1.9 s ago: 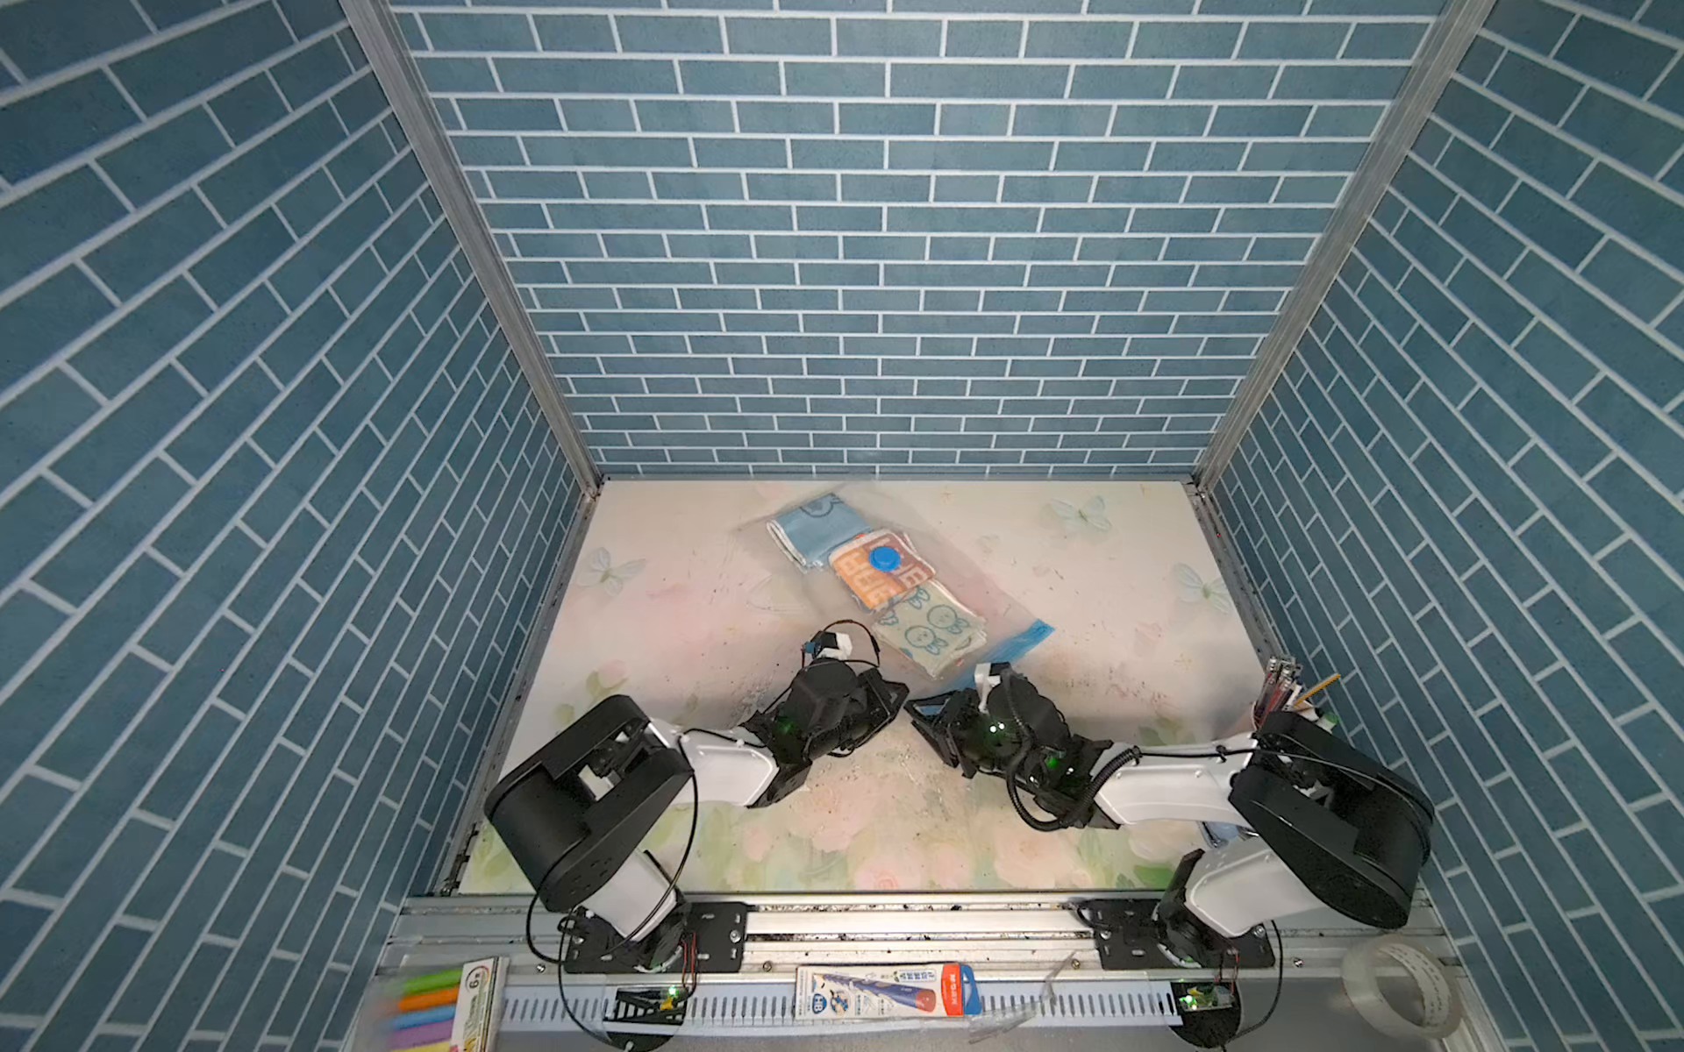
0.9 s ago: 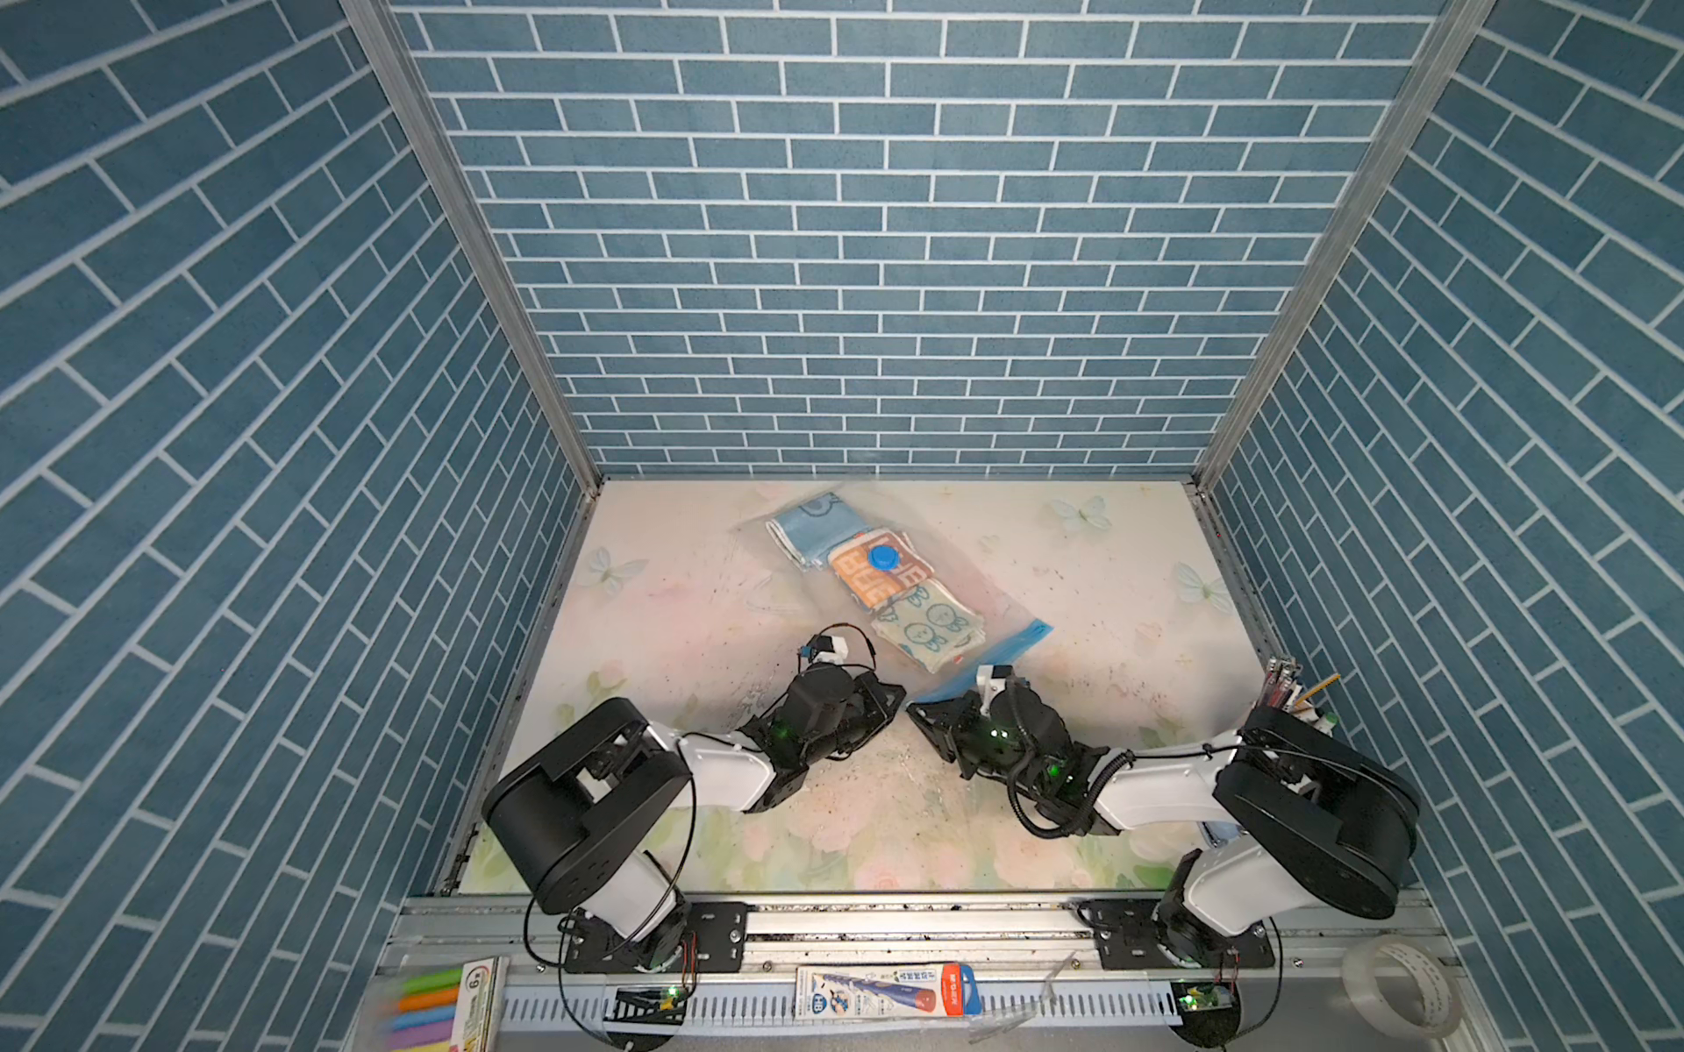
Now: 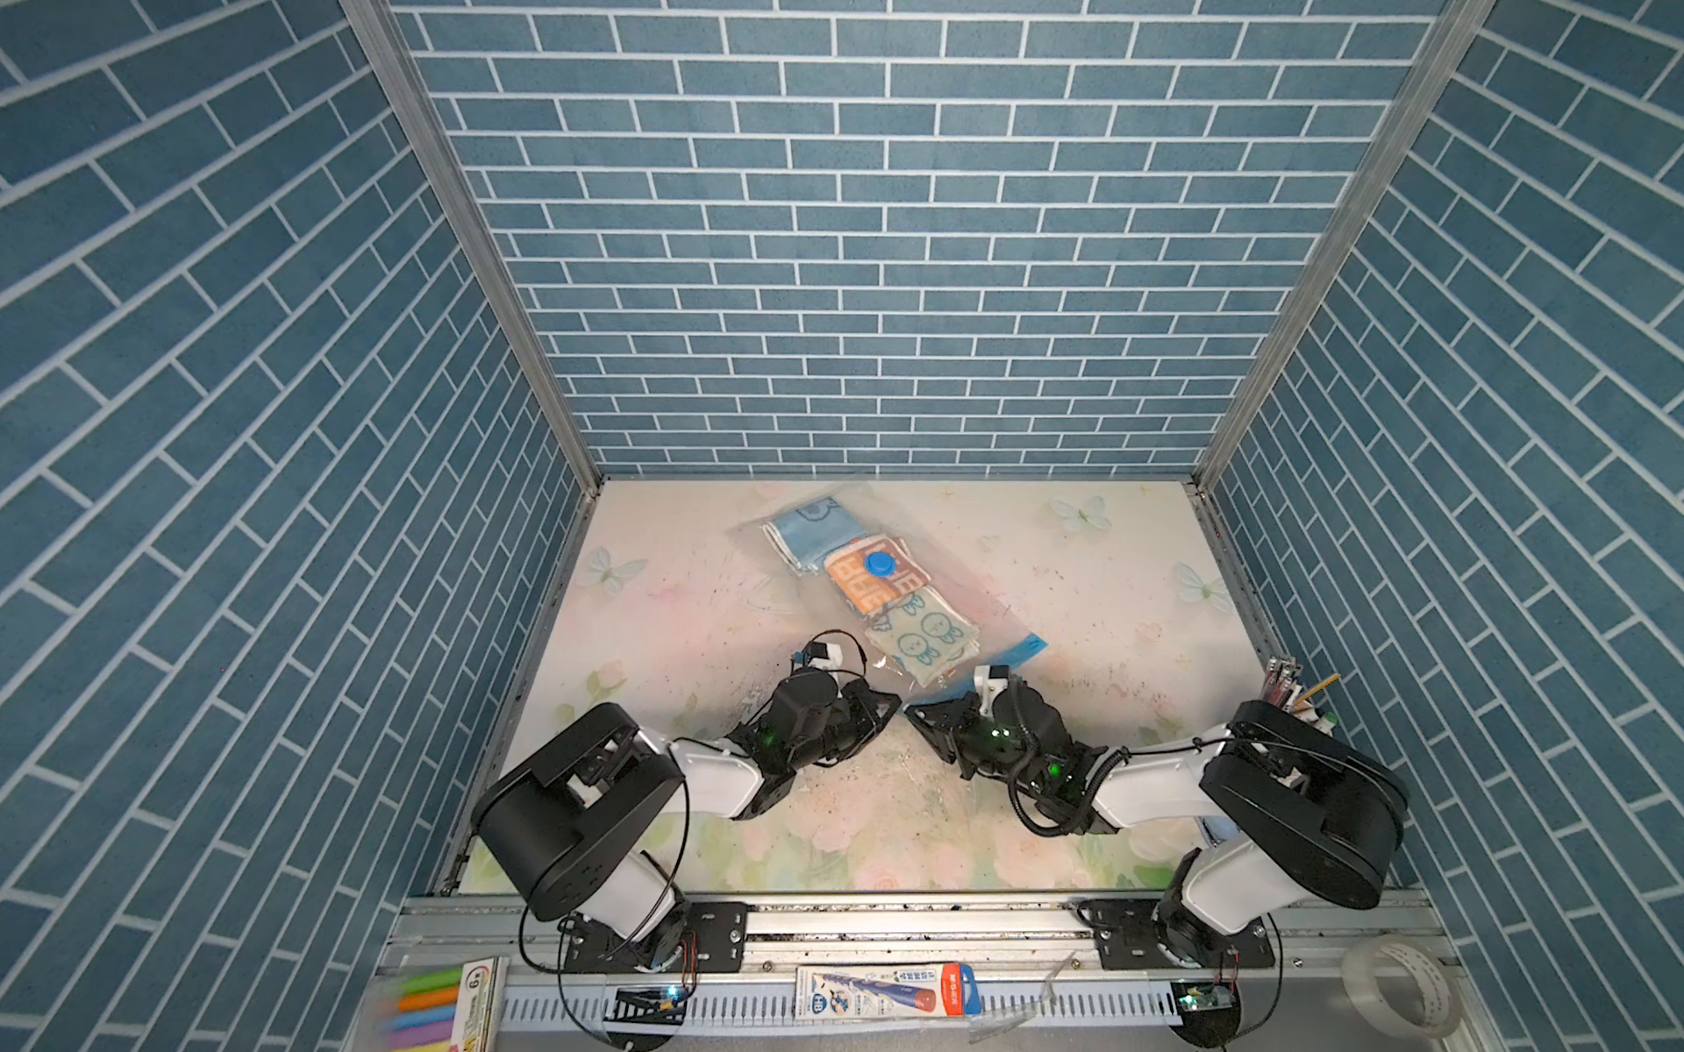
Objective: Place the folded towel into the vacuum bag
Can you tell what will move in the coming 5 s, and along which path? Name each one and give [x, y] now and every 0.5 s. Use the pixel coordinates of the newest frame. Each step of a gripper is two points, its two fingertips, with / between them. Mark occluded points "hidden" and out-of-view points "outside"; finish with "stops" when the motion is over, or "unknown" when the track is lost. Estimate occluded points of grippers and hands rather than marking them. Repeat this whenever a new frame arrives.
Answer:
left gripper: [900, 697]/[897, 705] [898, 700]/[894, 708] [897, 703]/[892, 711] [897, 705]/[892, 713] [897, 709]/[892, 717] [895, 716]/[890, 724] [887, 729]/[881, 736] stops
right gripper: [905, 707]/[910, 718] [903, 709]/[909, 720] [902, 711]/[908, 721] [902, 713]/[908, 723] [917, 708]/[927, 726] [930, 706]/[943, 729] [934, 709]/[947, 727] [930, 701]/[944, 720] stops

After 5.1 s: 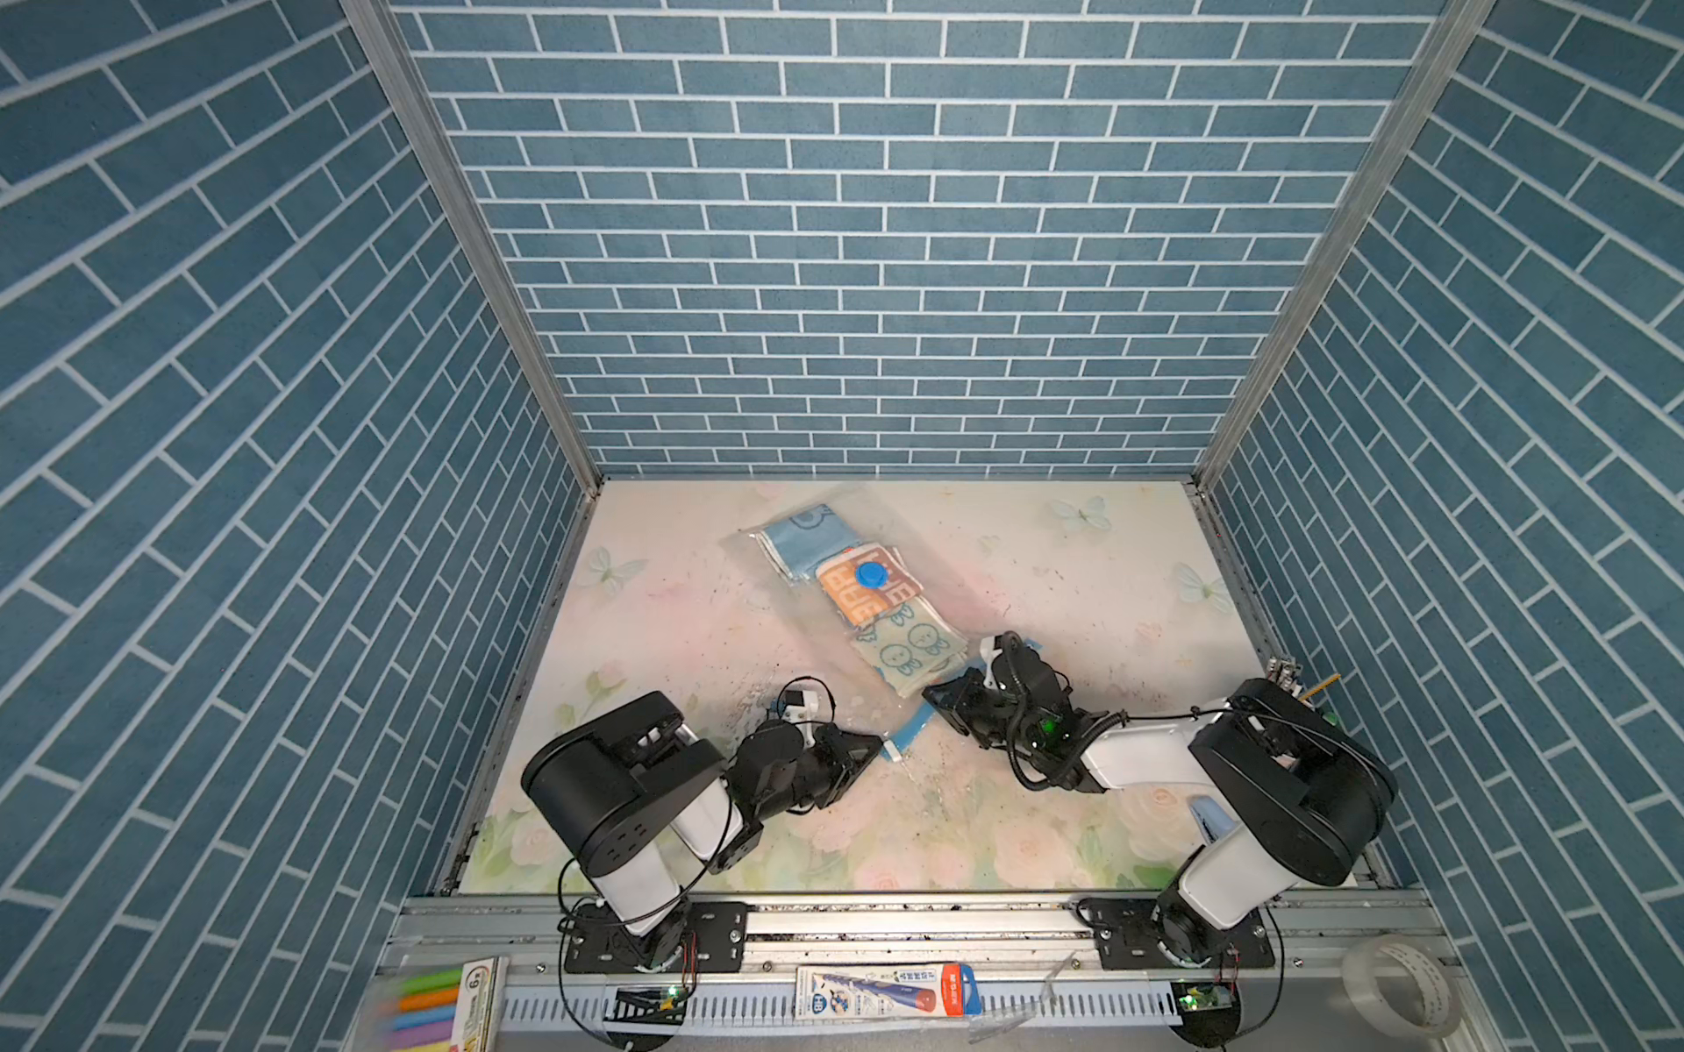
right gripper: [924, 689]/[939, 710] [924, 689]/[939, 710] [924, 689]/[939, 710] [921, 686]/[937, 707] [913, 694]/[925, 713] [905, 702]/[912, 718] stops

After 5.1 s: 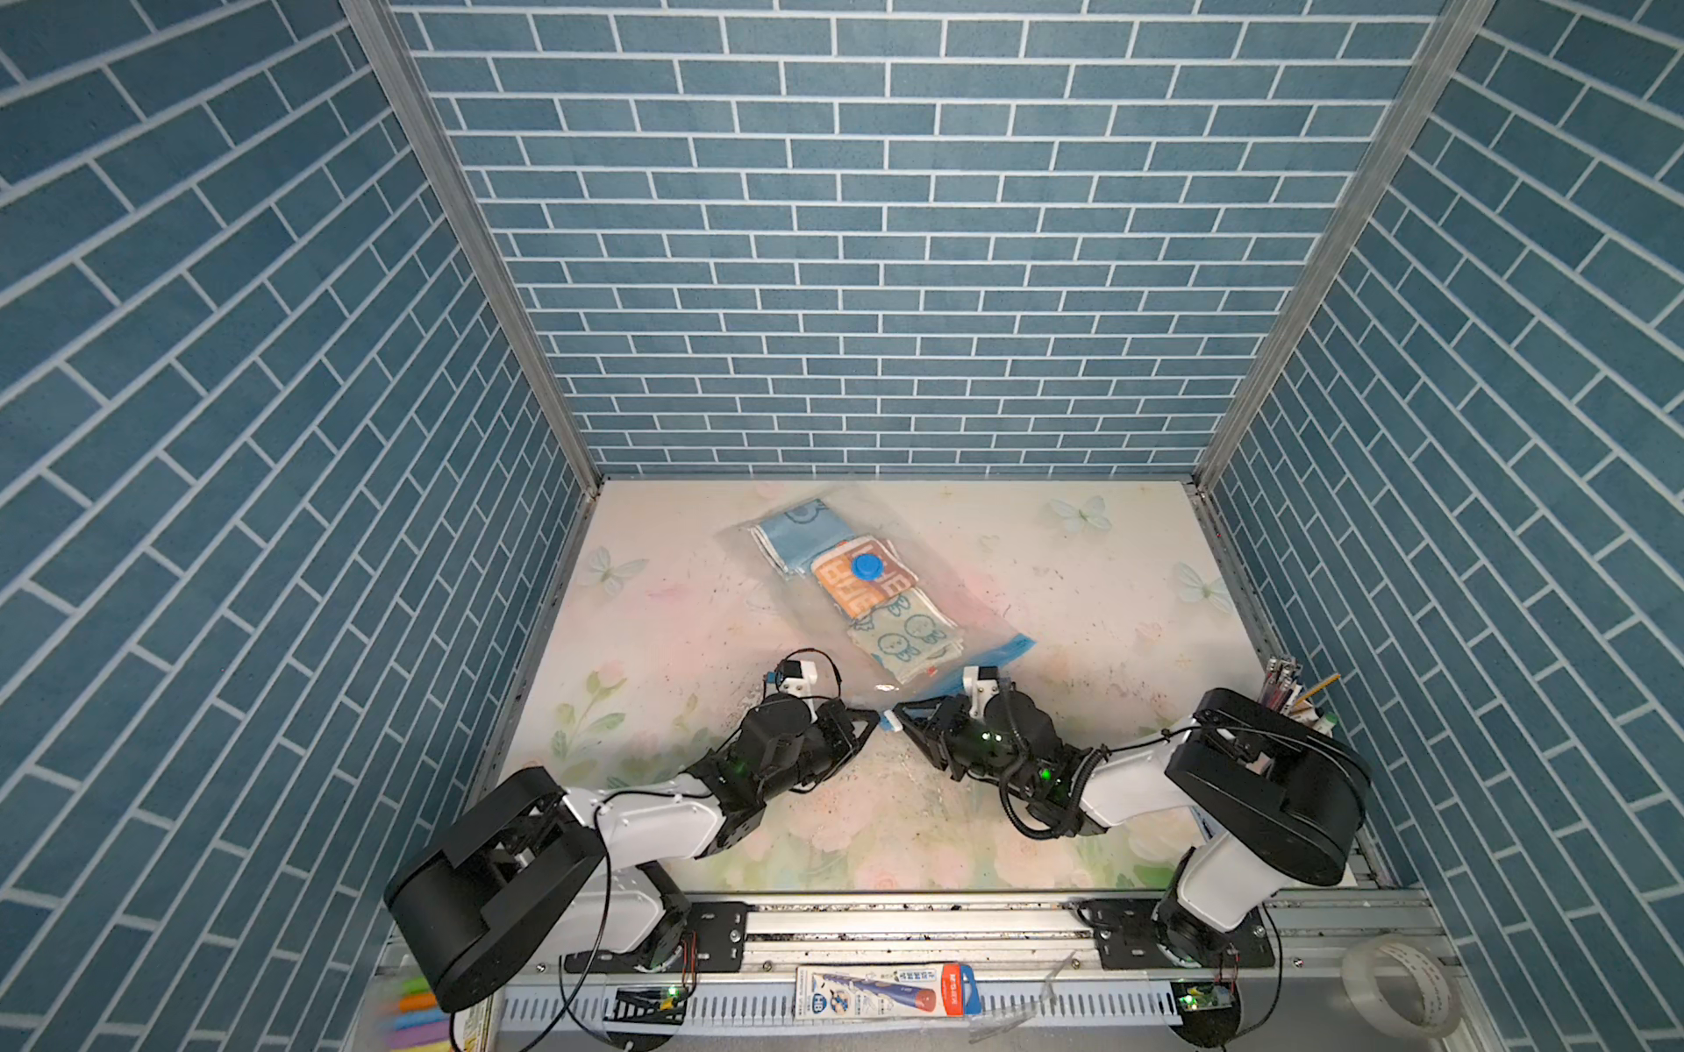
left gripper: [879, 713]/[876, 721] [886, 708]/[881, 718] [887, 705]/[881, 716] [879, 705]/[874, 715] [880, 706]/[875, 716] [891, 712]/[886, 720] [904, 705]/[901, 716] [914, 708]/[908, 718] stops

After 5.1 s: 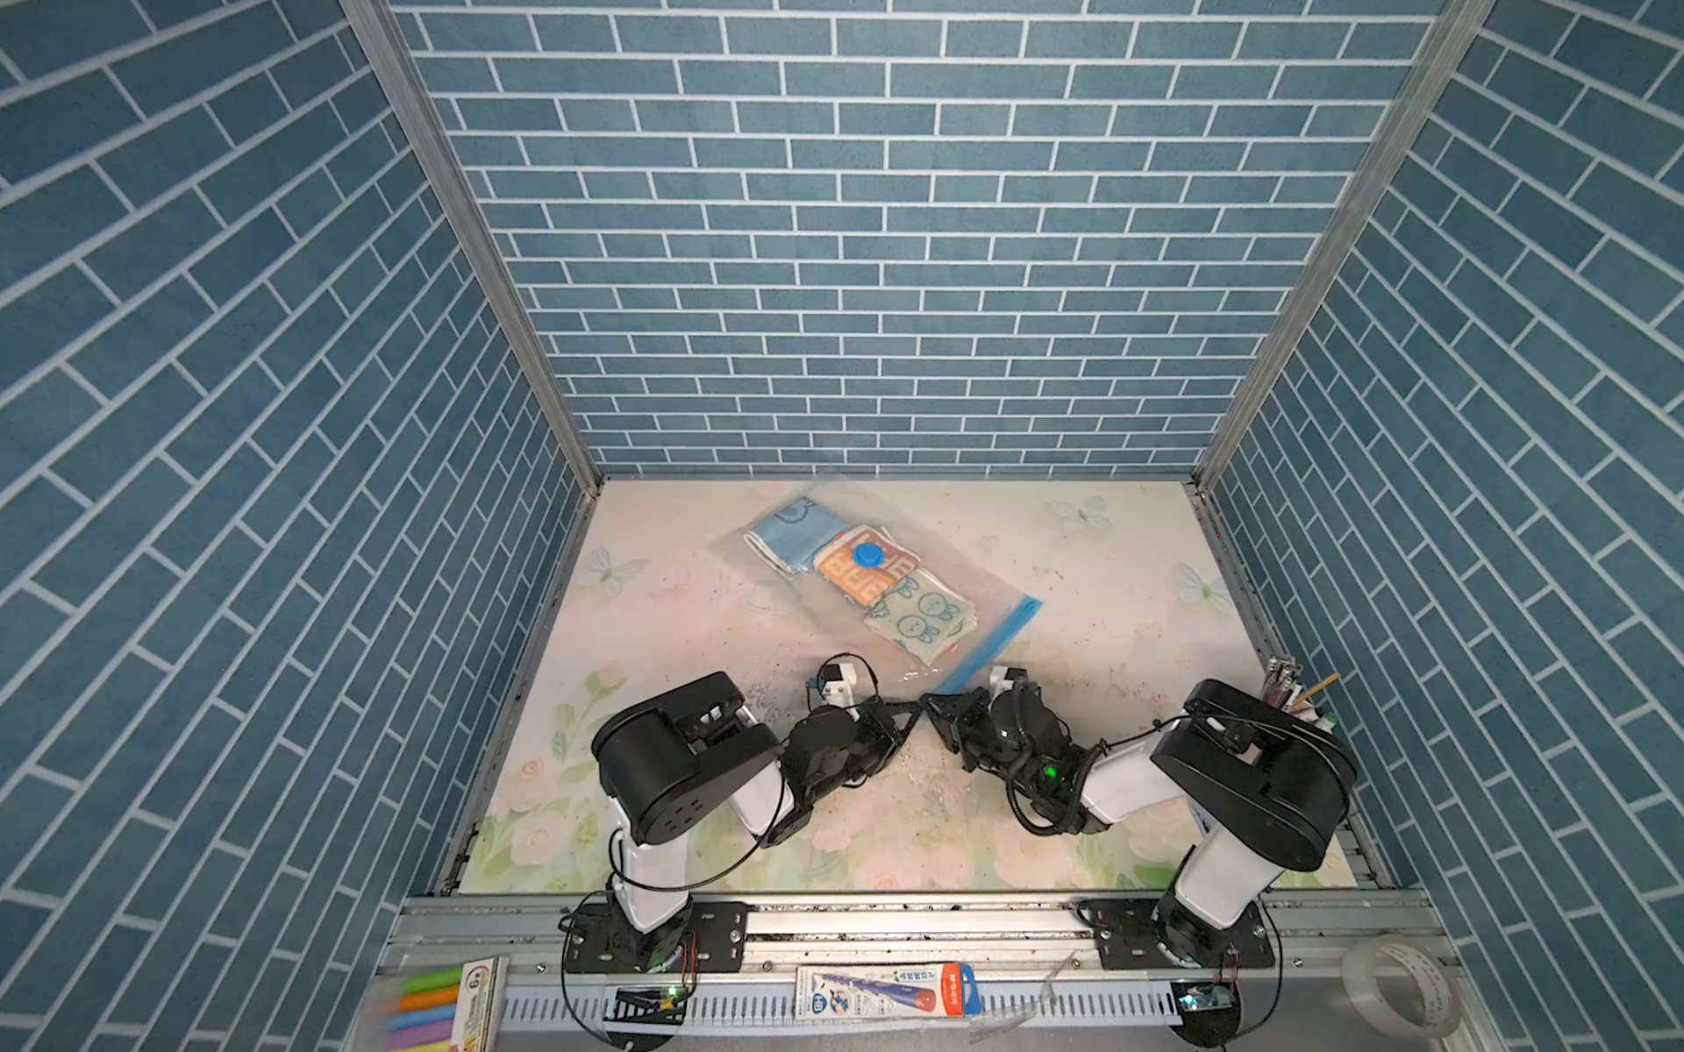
right gripper: [924, 694]/[929, 713] [918, 692]/[924, 707] [941, 693]/[947, 711] [964, 694]/[971, 715] [956, 696]/[964, 713] [964, 684]/[974, 704] [965, 697]/[976, 710] [961, 696]/[972, 710] [953, 693]/[964, 708] [945, 691]/[957, 707] [937, 687]/[951, 708]

